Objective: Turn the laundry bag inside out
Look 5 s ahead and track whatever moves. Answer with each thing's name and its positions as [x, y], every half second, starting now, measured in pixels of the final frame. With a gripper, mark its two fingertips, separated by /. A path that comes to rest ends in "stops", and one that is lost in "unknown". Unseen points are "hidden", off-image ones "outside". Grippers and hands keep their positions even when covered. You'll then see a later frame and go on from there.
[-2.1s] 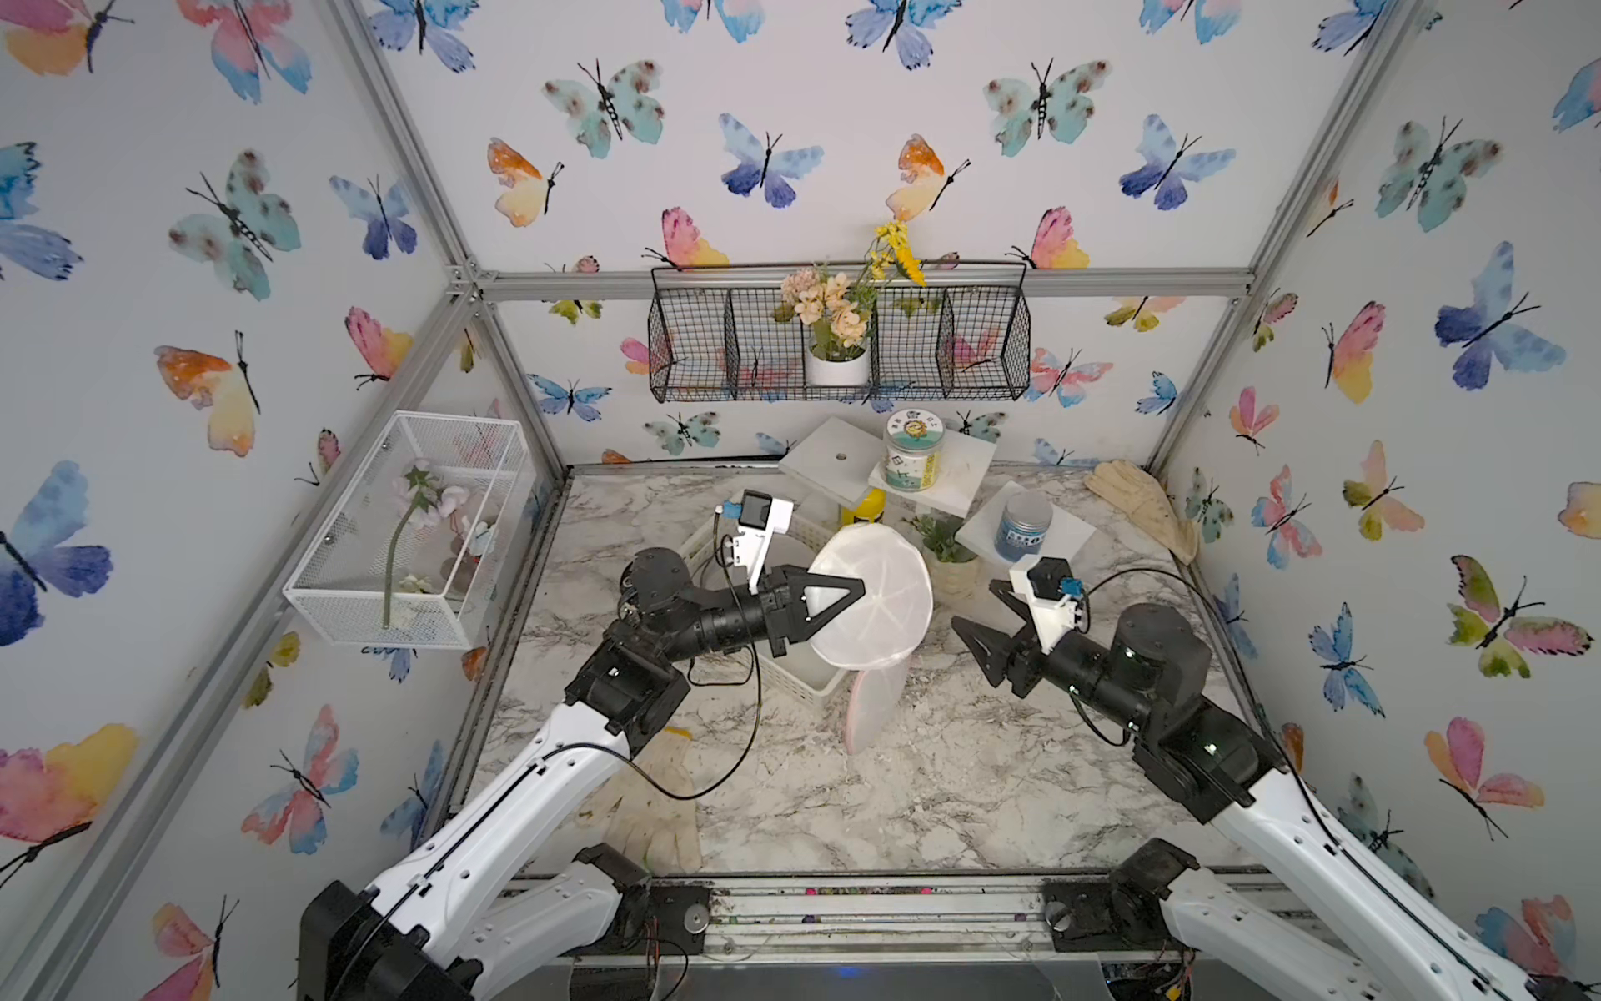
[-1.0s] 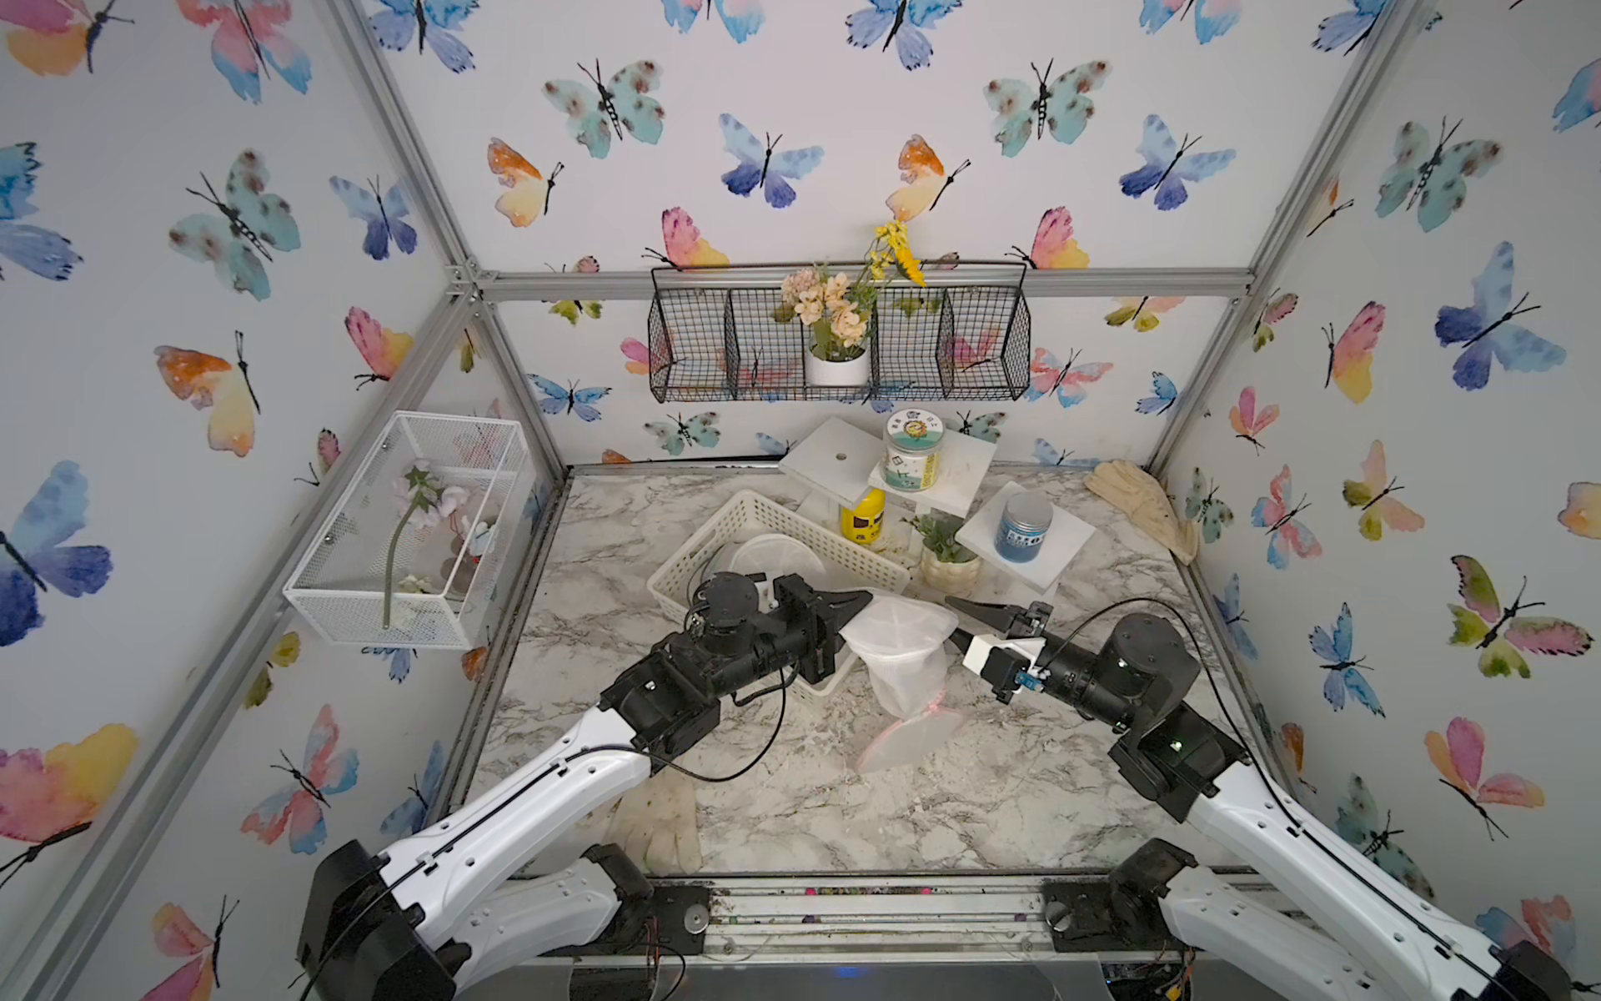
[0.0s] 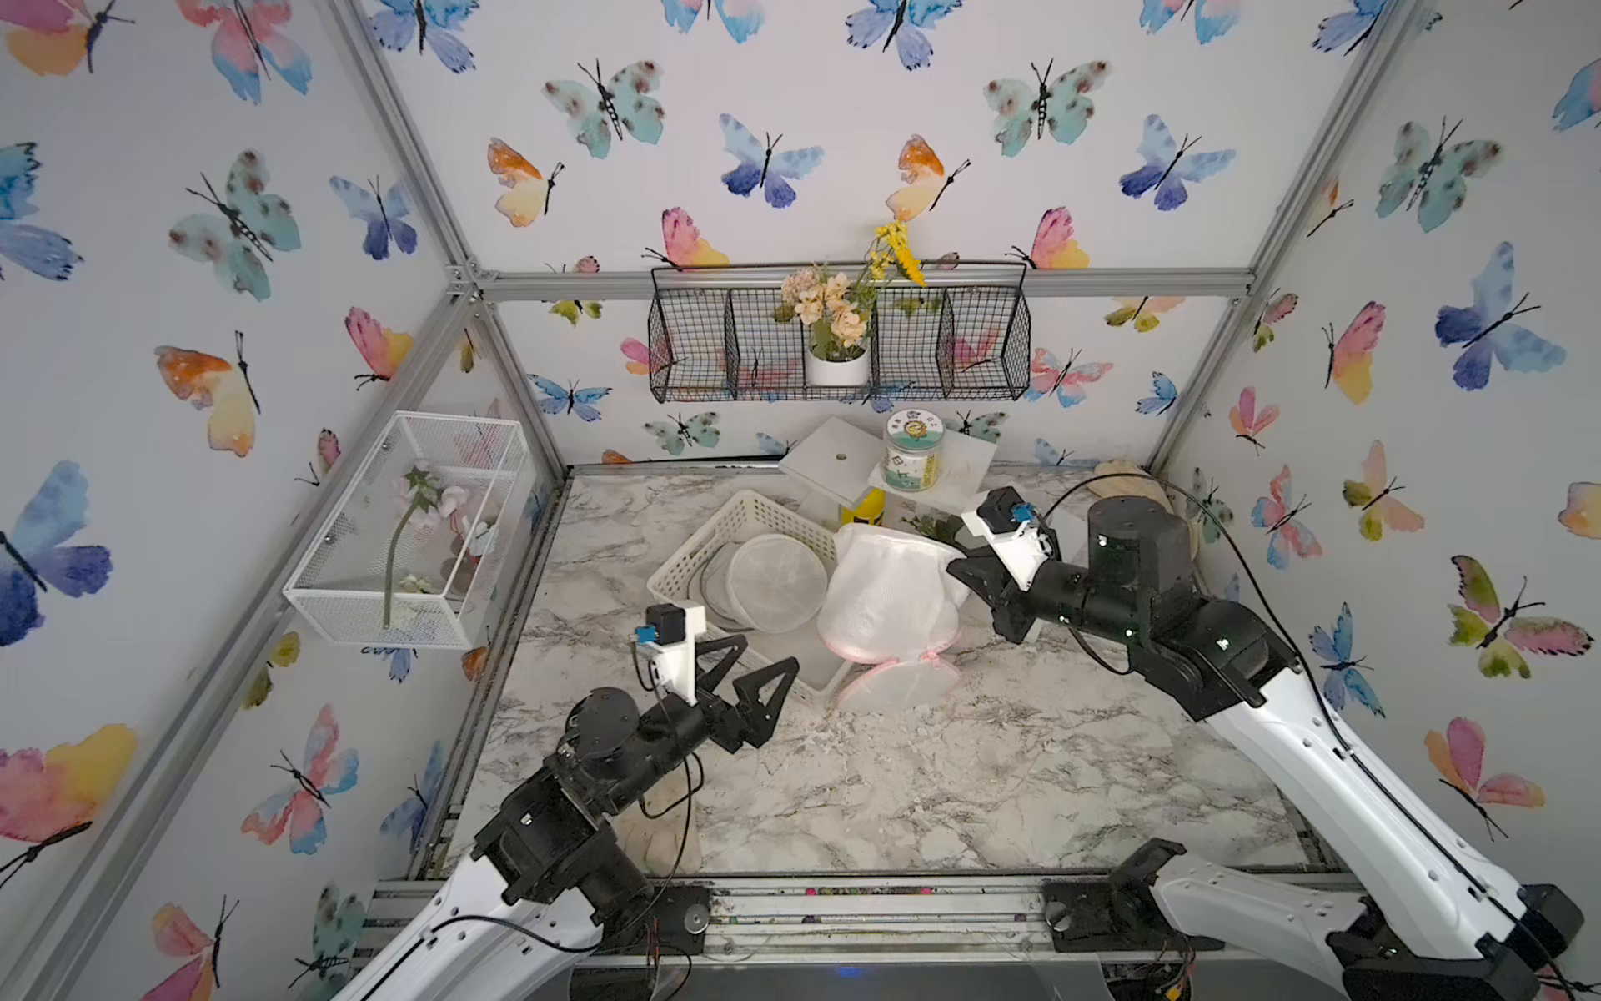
white mesh laundry bag with pink trim: [888, 613] [888, 618] [886, 613] [886, 618] [889, 650] [867, 639] [867, 641] [870, 640] [866, 642] [861, 652] [877, 652]
robot's left gripper: [749, 640]/[799, 664] [850, 641]/[889, 697] [893, 635]/[912, 672] [908, 648]/[910, 651] [906, 630]/[907, 632] [884, 613]/[885, 614] [883, 608]/[884, 609] [883, 609]/[884, 610] [883, 609]/[884, 610] [867, 614]/[868, 616] [857, 611]/[878, 625]
robot's right gripper: [947, 565]/[948, 563] [941, 571]/[942, 570] [934, 564]/[935, 563] [934, 562]/[935, 560] [920, 599]/[952, 572] [925, 616]/[941, 614] [903, 604]/[910, 609] [900, 597]/[904, 600] [899, 596]/[899, 596] [933, 611]/[933, 611] [927, 633]/[927, 633]

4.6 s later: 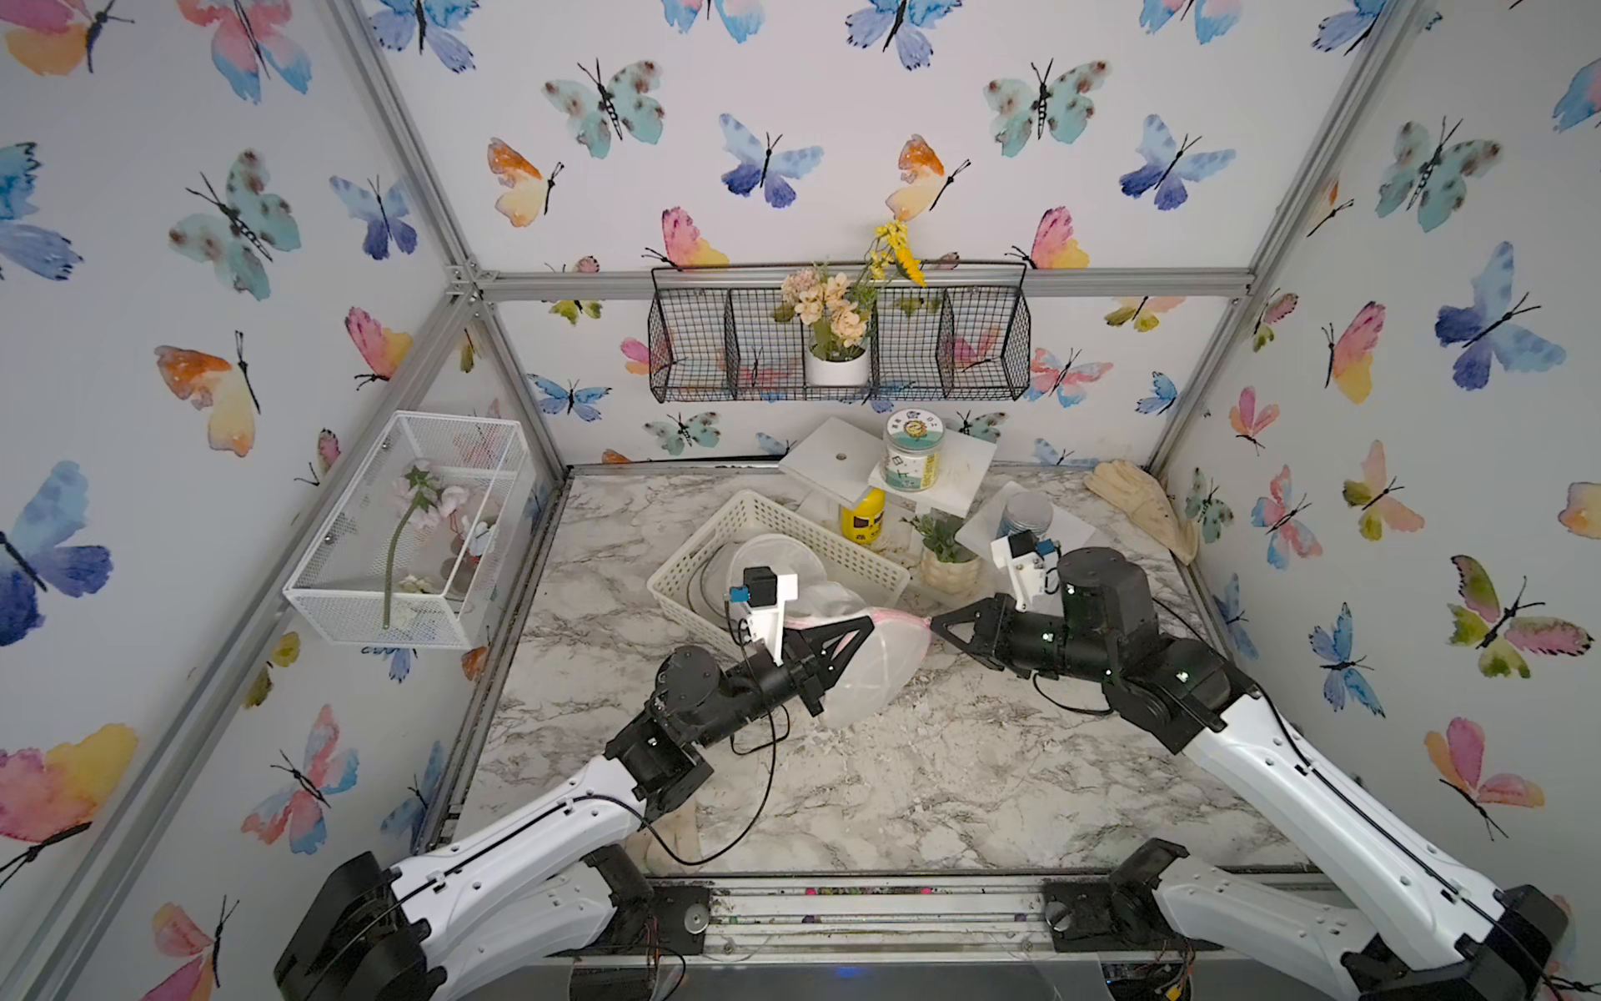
white mesh laundry bag with pink trim: [861, 653] [880, 652] [899, 651] [918, 651] [900, 664] [925, 666] [927, 673] [909, 684] [903, 688] [901, 712] [911, 718]
robot's left gripper: [866, 618]/[867, 619] [851, 610]/[878, 629] [820, 666]/[856, 686] [891, 660]/[915, 697] [885, 671]/[919, 712] [851, 704]/[878, 754] [876, 670]/[907, 708] [900, 680]/[907, 688] [902, 691]/[904, 693] [862, 725]/[865, 728] [859, 668]/[896, 717]
robot's right gripper: [934, 622]/[934, 622] [929, 625]/[929, 625] [943, 620]/[943, 620] [929, 598]/[929, 598] [937, 610]/[937, 610] [942, 633]/[942, 633] [925, 662]/[925, 662] [921, 666]/[921, 666] [945, 646]/[945, 646] [965, 696]/[965, 696] [944, 666]/[944, 666]

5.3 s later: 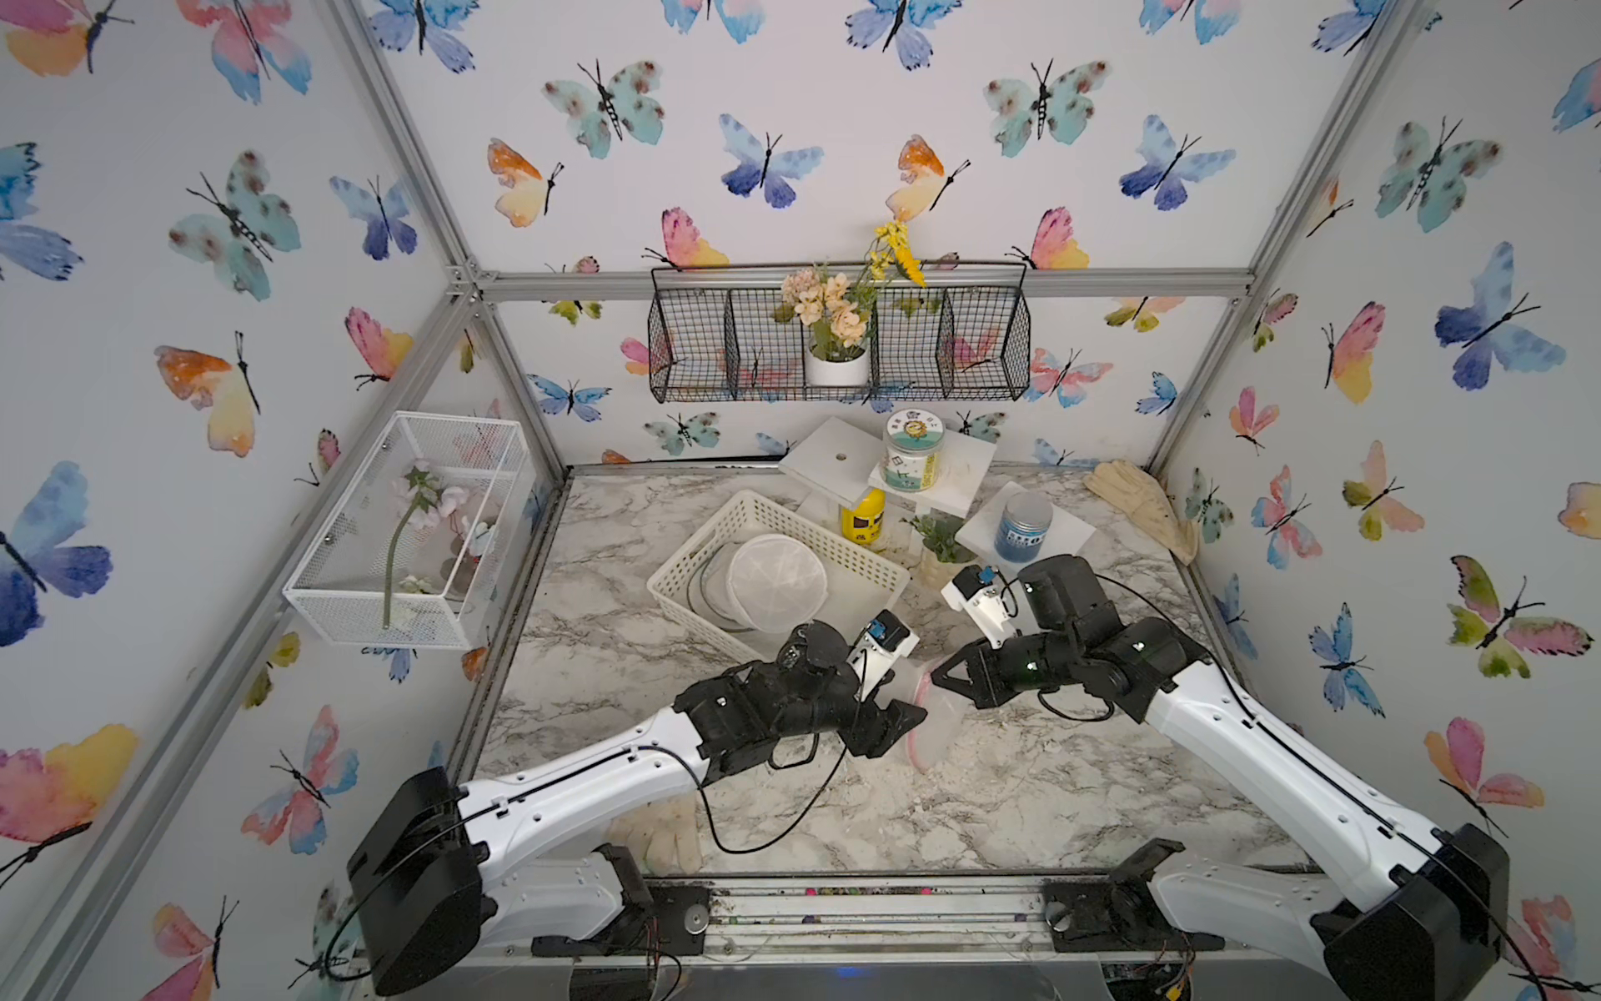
robot's left gripper: [894, 678]/[924, 715] [920, 692]/[923, 695] [908, 704]/[910, 705] [877, 719]/[890, 735] [890, 659]/[923, 700] [848, 686]/[883, 724] [911, 657]/[941, 695] [923, 666]/[954, 701] [930, 681]/[940, 690] [930, 690]/[932, 692] [923, 704]/[925, 707]
robot's right gripper: [931, 675]/[931, 675] [927, 671]/[927, 671] [968, 645]/[968, 645] [969, 687]/[969, 687] [958, 655]/[958, 655] [973, 642]/[973, 642] [958, 673]/[958, 673] [948, 660]/[948, 660] [944, 652]/[944, 652] [955, 643]/[955, 643] [958, 645]/[958, 645]

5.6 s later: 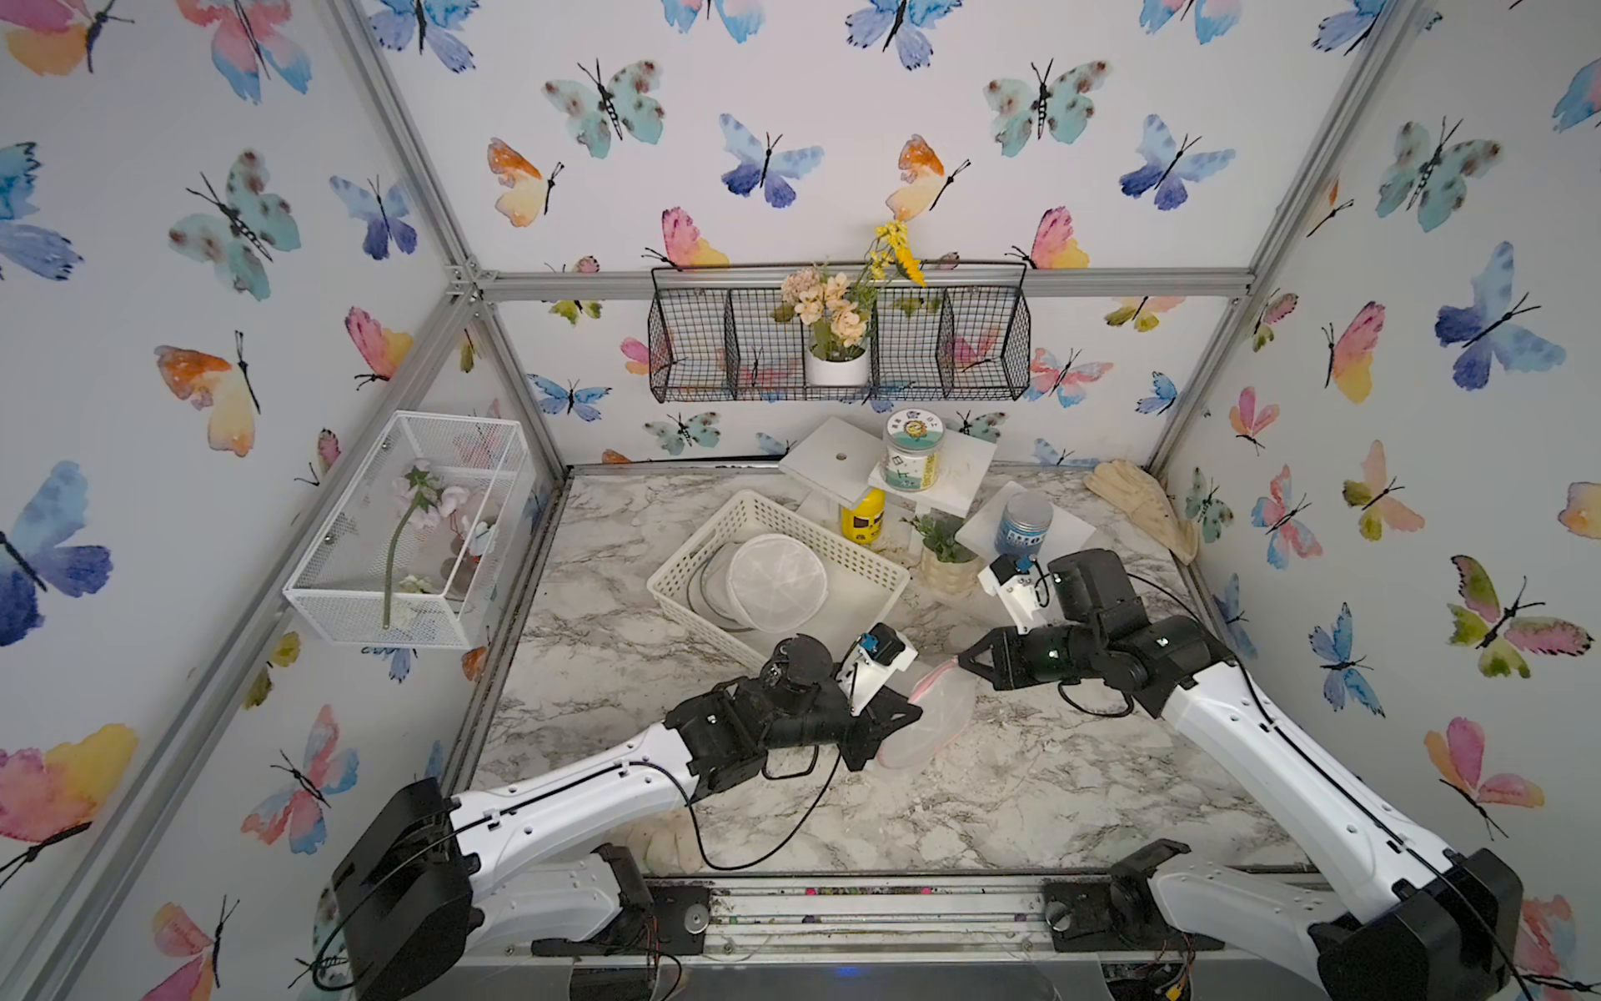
white mesh laundry bag with pink trim: [921, 711] [945, 706] [1009, 728] [989, 726] stops
white mesh laundry bag with grey trim: [763, 583] [763, 583] [763, 583] [763, 583] [763, 583] [763, 583] [758, 585] [745, 591] [735, 596] [731, 576] [746, 516]
cream perforated plastic basket: [778, 591] [778, 591] [778, 591] [778, 591] [778, 591] [778, 591] [772, 593] [756, 601] [743, 603] stops
robot's left gripper: [919, 711]/[920, 713] [954, 704]/[955, 706] [1009, 702]/[1011, 703] [944, 676]/[983, 685] [835, 581]/[886, 584] [720, 583]/[772, 572] [668, 581]/[720, 565] [680, 574]/[727, 566] [703, 580]/[721, 576] [717, 555]/[719, 554] [703, 482]/[704, 480]
robot's right gripper: [961, 657]/[961, 657] [979, 600]/[1018, 600] [1070, 574]/[1126, 583] [1058, 589]/[1114, 597] [954, 597]/[991, 597] [855, 620]/[889, 628] [849, 618]/[863, 623] [845, 607]/[856, 610] [838, 597]/[847, 599] [825, 576]/[860, 579] [844, 534]/[888, 514]

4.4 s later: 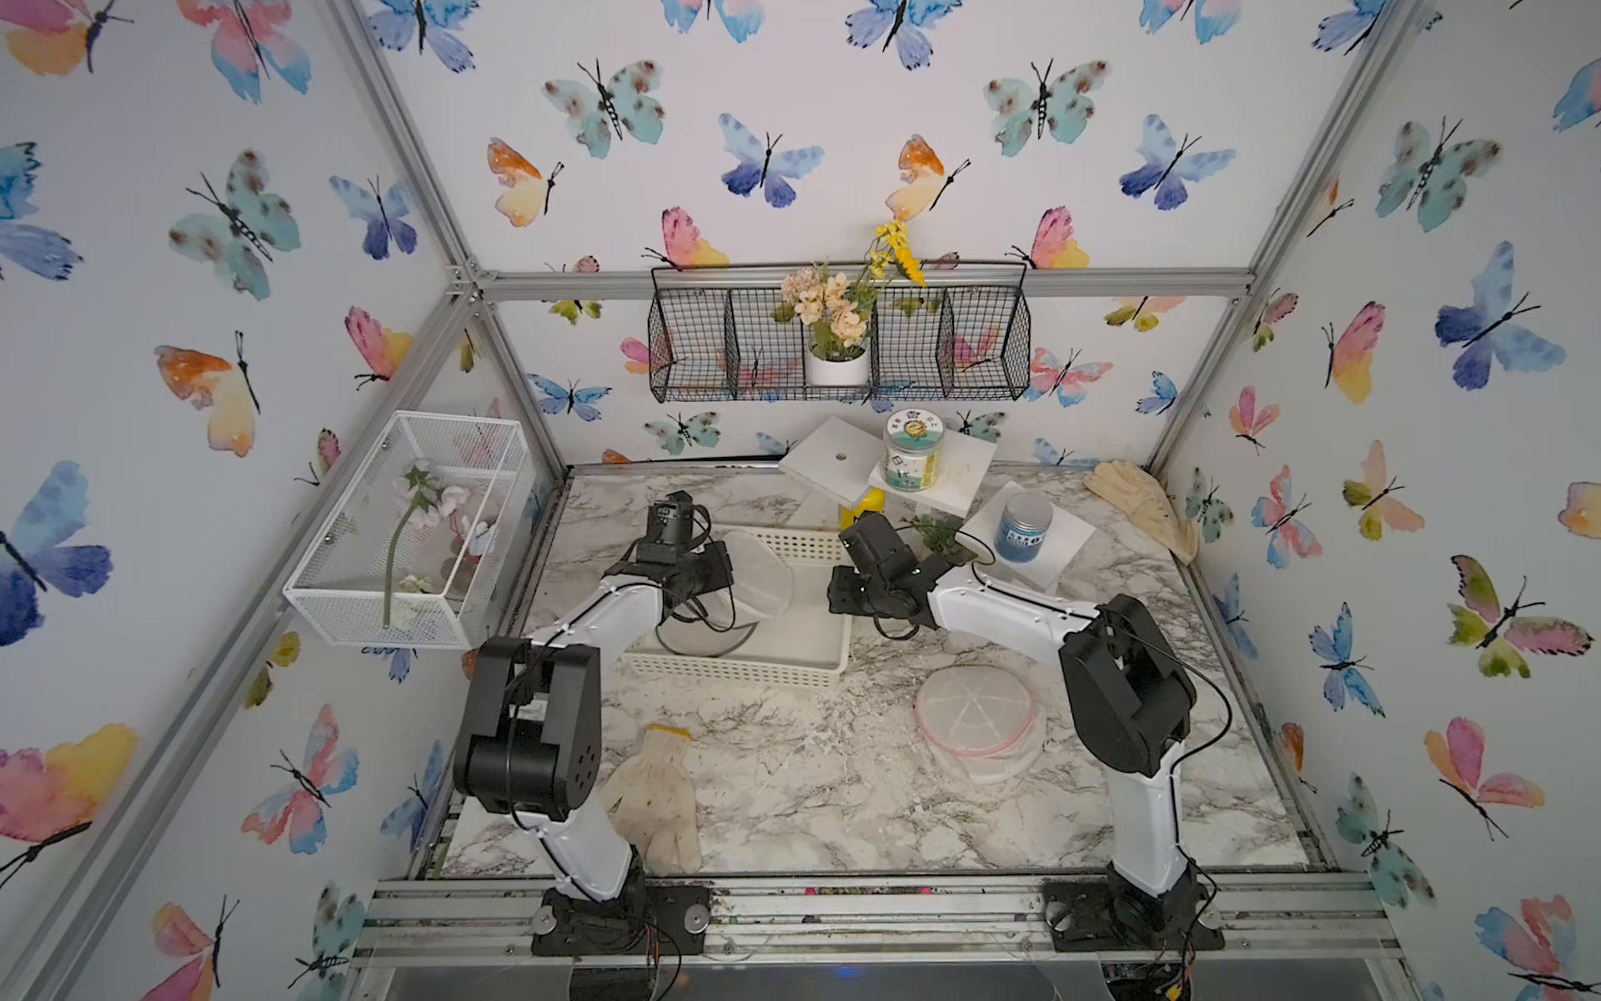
white mesh laundry bag with grey trim: [730, 591] [735, 521] [788, 500] [824, 562] [824, 594] [834, 589] [833, 613] [838, 633] [833, 646] [813, 631] [826, 633]
robot's left gripper: [718, 563]/[720, 563] [704, 492]/[706, 491] [745, 471]/[745, 469] [782, 533]/[782, 531] [787, 556]/[787, 554] [788, 559]/[787, 556] [790, 598]/[789, 595] [773, 601]/[775, 598] [771, 599]/[773, 597] [769, 593]/[773, 591] [682, 530]/[743, 511]
robot's right gripper: [827, 583]/[854, 587] [841, 528]/[883, 514] [893, 574]/[937, 542] [923, 585]/[961, 536] [853, 651]/[879, 595] [851, 607]/[893, 569] [861, 582]/[905, 551] [841, 600]/[871, 561] [837, 613]/[855, 576] [843, 605]/[847, 595] [845, 603]/[846, 601]

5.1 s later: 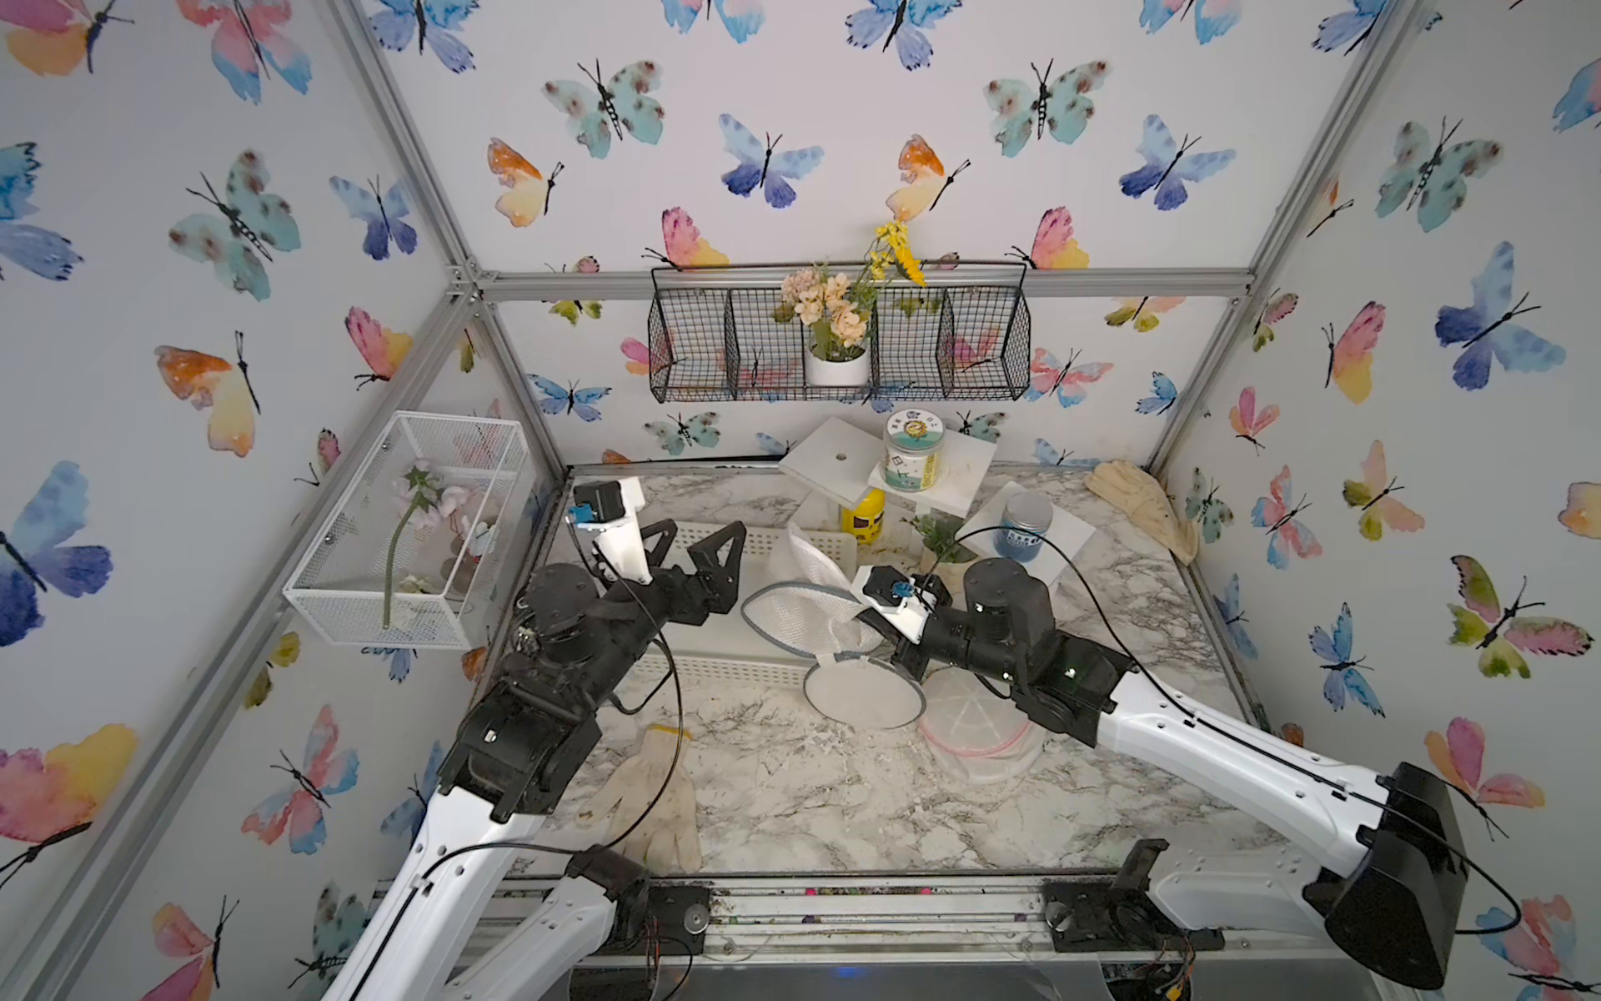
white mesh laundry bag with grey trim: [828, 633] [844, 641] [852, 651] [856, 656] [856, 646] [854, 646] [848, 653] [842, 647] [834, 624] [842, 626] [850, 646]
robot's left gripper: [681, 524]/[747, 528] [784, 555]/[817, 643] [826, 579]/[837, 660] [835, 588]/[839, 634] [842, 608]/[843, 636] [838, 617]/[839, 620] [811, 598]/[812, 601] [810, 582]/[812, 585] [810, 588]/[812, 591] [830, 623]/[831, 627] [837, 645]/[838, 649]
robot's right gripper: [846, 604]/[848, 602] [847, 607]/[847, 605] [838, 628]/[838, 626] [843, 636]/[844, 633] [854, 619]/[854, 616] [849, 617]/[850, 614] [861, 634]/[890, 578] [841, 641]/[862, 611] [875, 572]/[876, 571] [873, 530]/[874, 530] [838, 599]/[845, 573]

